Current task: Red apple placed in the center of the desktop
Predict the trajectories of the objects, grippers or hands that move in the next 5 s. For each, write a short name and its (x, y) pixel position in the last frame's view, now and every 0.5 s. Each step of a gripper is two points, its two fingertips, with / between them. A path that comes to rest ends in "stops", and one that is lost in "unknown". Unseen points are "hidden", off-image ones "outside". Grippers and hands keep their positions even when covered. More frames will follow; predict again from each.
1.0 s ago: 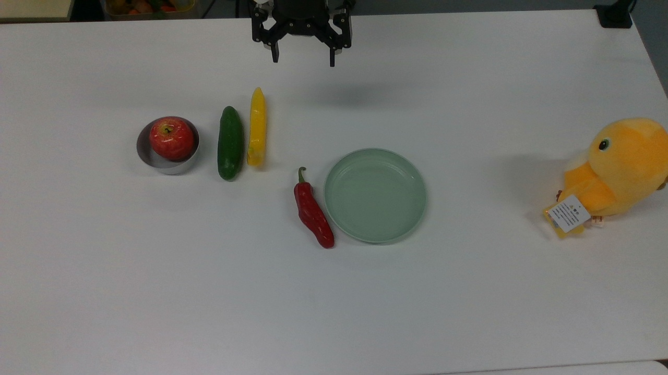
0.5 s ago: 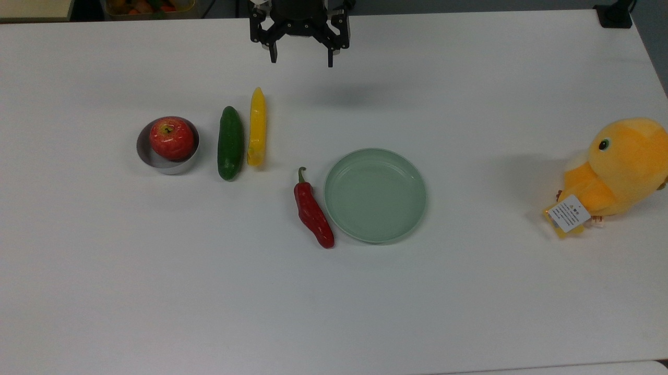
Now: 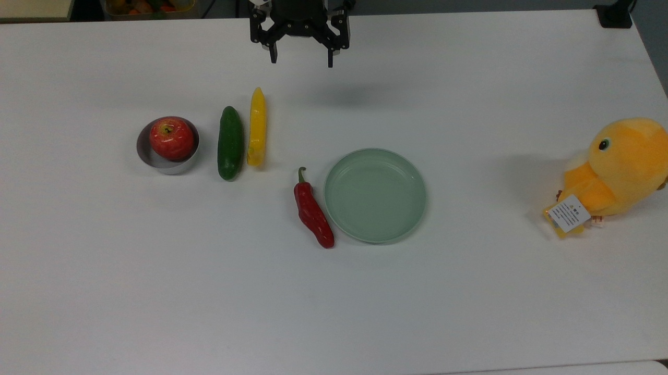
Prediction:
red apple: (172, 140) (172, 140) (172, 140) (172, 140) (172, 140) (172, 140) (173, 140) (174, 141) (172, 140) (164, 127) (217, 113)
gripper: (277, 60)/(328, 64) (272, 68)/(322, 71) (196, 76)/(246, 80) (168, 106)/(215, 113) (155, 124)/(201, 132) (149, 123)/(195, 131) (152, 131)/(197, 138) (156, 134)/(193, 141) (155, 135)/(190, 141) (133, 119)/(171, 127) (186, 103)/(225, 109)

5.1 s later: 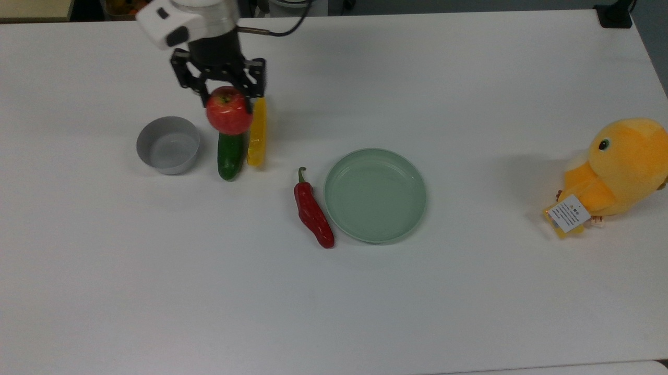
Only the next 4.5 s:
red apple: (229, 110) (278, 110) (298, 118) (305, 132) (306, 139) stops
gripper: (206, 104)/(244, 110) (263, 106)/(301, 108) (282, 114)/(317, 114) (289, 133)/(323, 133) (284, 135)/(329, 134) (282, 134)/(328, 133) (268, 96)/(321, 99) (271, 59)/(325, 64) (262, 60)/(315, 66) (262, 60)/(315, 65)

